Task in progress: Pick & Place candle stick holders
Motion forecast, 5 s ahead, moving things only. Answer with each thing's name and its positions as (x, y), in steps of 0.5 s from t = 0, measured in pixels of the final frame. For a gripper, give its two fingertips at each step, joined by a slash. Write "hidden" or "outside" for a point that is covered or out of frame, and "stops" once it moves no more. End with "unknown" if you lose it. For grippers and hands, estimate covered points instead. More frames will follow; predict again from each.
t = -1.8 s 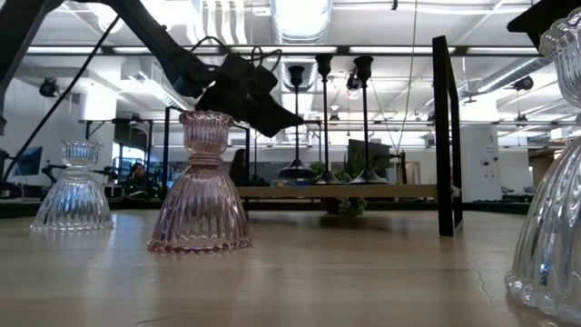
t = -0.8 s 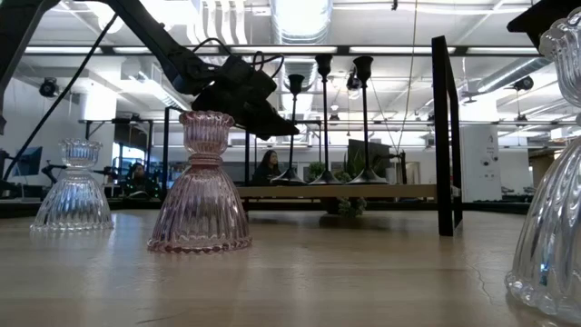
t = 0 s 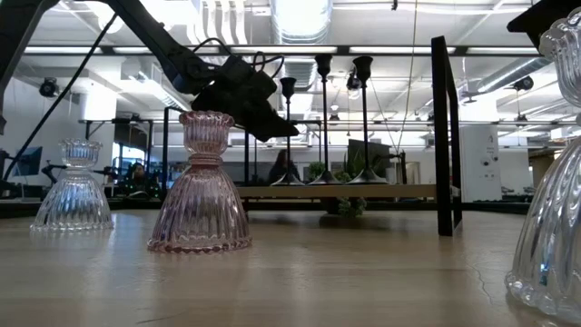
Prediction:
robot's left gripper: (294, 135)/(293, 133) (292, 136)/(291, 135) (293, 136)/(291, 133) (295, 134)/(292, 131) (290, 120)/(287, 117) (264, 90)/(261, 87) outside outside outside outside (197, 34)/(192, 23)

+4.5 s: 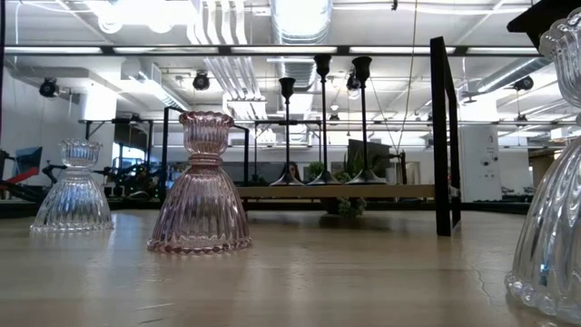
pink ribbed glass candle holder: (202, 183) (202, 183) (202, 183) (202, 183) (202, 183) (202, 183) (218, 156) (271, 104) (262, 122) (252, 140) (243, 156)
robot's left gripper: outside (197, 34)/(192, 23) (194, 131)/(186, 132) (186, 167)/(165, 169) (215, 160)/(195, 161) (240, 173)/(227, 175) (258, 142)/(257, 139) (275, 94)/(288, 90) (261, 122)/(275, 120) (248, 136)/(261, 135) (241, 148)/(254, 148)

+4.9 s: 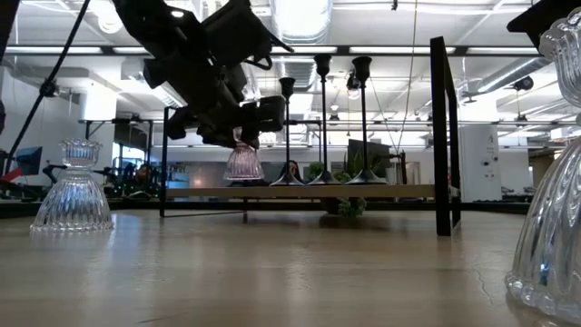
pink ribbed glass candle holder: (244, 154) (241, 162) (238, 164) stops
robot's left gripper: (241, 144)/(255, 144) (238, 153)/(252, 153) (235, 154)/(248, 154) (236, 156)/(249, 156) (236, 158)/(249, 158) (236, 159)/(248, 160) (235, 160)/(247, 160) (233, 160)/(249, 161) (232, 160)/(251, 161) (232, 155)/(254, 156) (233, 151)/(254, 154)

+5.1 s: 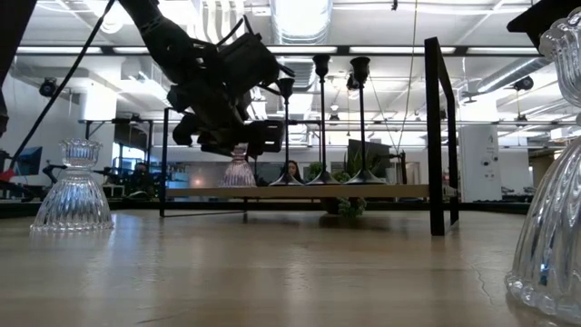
robot's left gripper: (233, 151)/(254, 153) (233, 149)/(254, 151) (232, 151)/(254, 152) (230, 152)/(252, 152) (230, 152)/(252, 151) (232, 152)/(254, 151) (234, 151)/(257, 149) (234, 151)/(257, 150) (236, 151)/(259, 149) (234, 151)/(258, 149) (242, 130)/(267, 126)

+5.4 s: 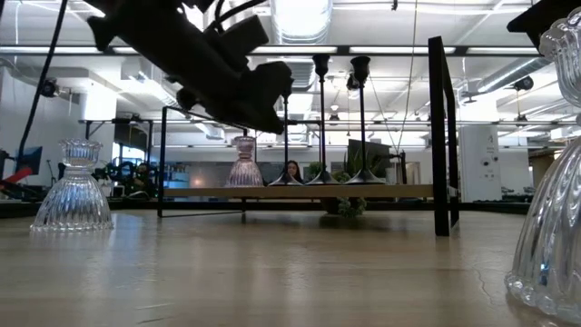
pink ribbed glass candle holder: (244, 163) (244, 163) (244, 163) (244, 163) (239, 163) (234, 163) stops
robot's left gripper: (272, 129)/(280, 130) (275, 142)/(275, 142) (267, 152)/(267, 152) (259, 148)/(259, 148) (250, 151)/(250, 151) (245, 149)/(245, 149) (244, 150)/(244, 150) (265, 139)/(265, 139) (271, 44)/(271, 44) (118, 32)/(116, 28) (53, 93)/(40, 84)

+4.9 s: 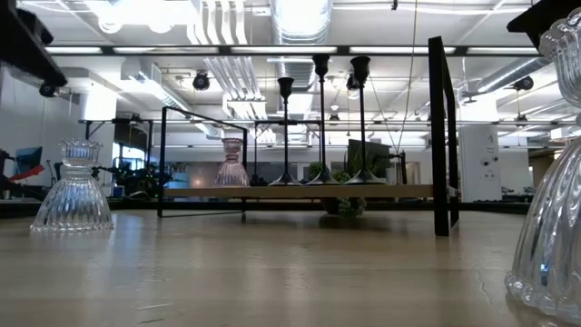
clear ribbed glass candle holder: (75, 187) (75, 187) (75, 187) (75, 187) (75, 187) (78, 185) (81, 180) (82, 178) (85, 176) (100, 167) (114, 159)
robot's left gripper: (62, 80)/(52, 72) (17, 137)/(1, 131) (35, 175)/(25, 174) (71, 168)/(68, 165) (87, 170)/(86, 165) (92, 178)/(92, 172) (98, 170)/(98, 166) (99, 167)/(99, 163) (103, 166)/(103, 160) (119, 159)/(120, 153) (133, 148)/(134, 142)

